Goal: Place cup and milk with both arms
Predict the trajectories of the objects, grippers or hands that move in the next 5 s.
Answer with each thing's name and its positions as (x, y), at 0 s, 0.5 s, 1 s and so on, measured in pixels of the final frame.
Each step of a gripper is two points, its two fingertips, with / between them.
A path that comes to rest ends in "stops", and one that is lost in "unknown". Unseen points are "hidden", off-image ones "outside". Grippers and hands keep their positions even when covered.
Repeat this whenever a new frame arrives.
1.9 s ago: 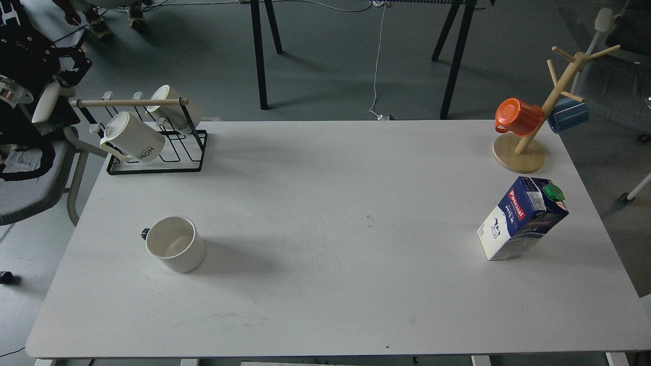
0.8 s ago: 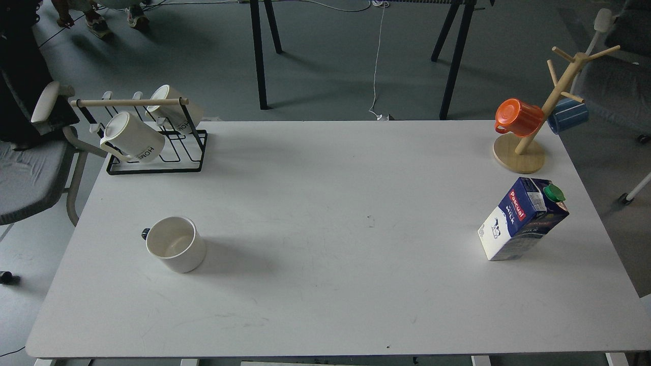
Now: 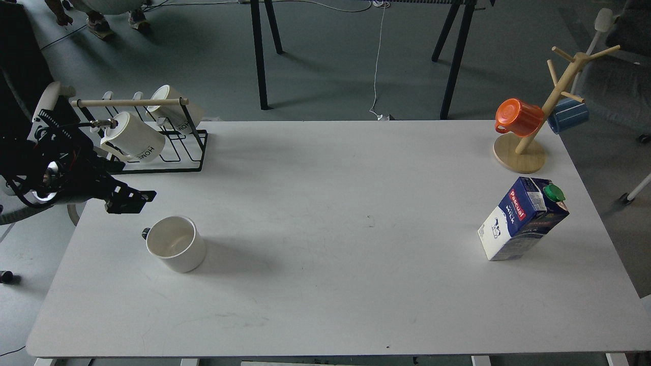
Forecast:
white mug with black handle: (175, 244) (175, 244) (175, 244) (176, 245) (177, 245) (238, 229) (307, 224) (340, 244) (340, 254) stops
left gripper: (124, 166)/(156, 194) (141, 189)/(170, 216) (152, 207)/(179, 231) (159, 216)/(176, 231) (165, 224)/(174, 231) (228, 208)/(236, 213) (298, 201)/(306, 207) (333, 221)/(341, 226) (333, 228)/(340, 235) (334, 193)/(340, 198) (308, 109)/(315, 113)

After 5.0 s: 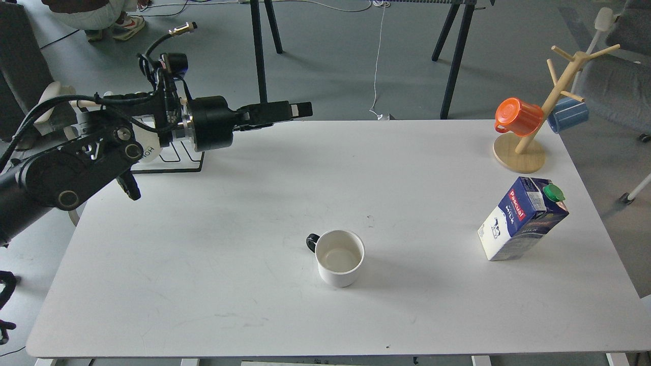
blue and white milk carton: (522, 219) (522, 219) (522, 219) (522, 219) (522, 219) (522, 219) (522, 219) (523, 219) (512, 218) (496, 217) (460, 221)
left gripper: (305, 106)/(312, 110) (145, 0)/(180, 25) (31, 2)/(83, 43) (40, 20)/(91, 61) (48, 36)/(98, 76) (54, 48)/(102, 87) (59, 57)/(105, 94) (61, 61)/(107, 97) (64, 67)/(108, 102) (67, 73)/(110, 109) (69, 78)/(112, 113)
right gripper: outside outside outside (549, 278)/(599, 268) (531, 262)/(578, 254) (516, 246)/(564, 238) (511, 238)/(559, 230) (510, 228)/(559, 222) (503, 224)/(548, 218) (492, 224)/(532, 216) (457, 228)/(496, 219)

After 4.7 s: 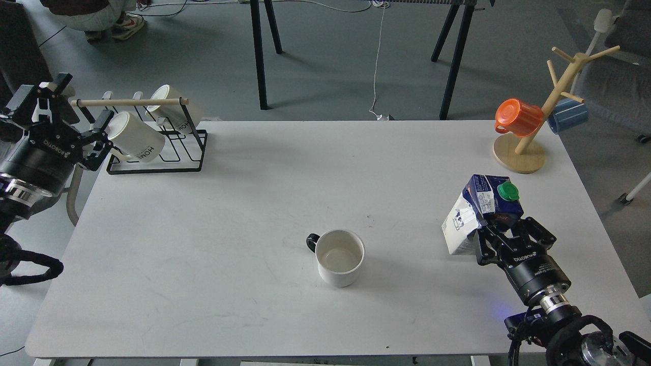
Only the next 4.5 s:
blue and white milk carton: (482, 215) (443, 226) (413, 236) stops
left gripper: (68, 75)/(111, 111) (70, 79)/(112, 115) (71, 82)/(113, 118) (72, 83)/(113, 119) (73, 84)/(115, 121) (77, 86)/(118, 122) (79, 88)/(120, 124) (78, 93)/(117, 128) (78, 99)/(114, 135) (77, 102)/(112, 139)
right gripper: (479, 221)/(519, 211) (441, 234)/(480, 225) (411, 245)/(448, 236) (403, 247)/(442, 238) (396, 246)/(445, 237) (397, 259)/(443, 243) (415, 276)/(458, 254) (525, 283)/(573, 258) (565, 184)/(585, 157) (586, 129)/(589, 101)

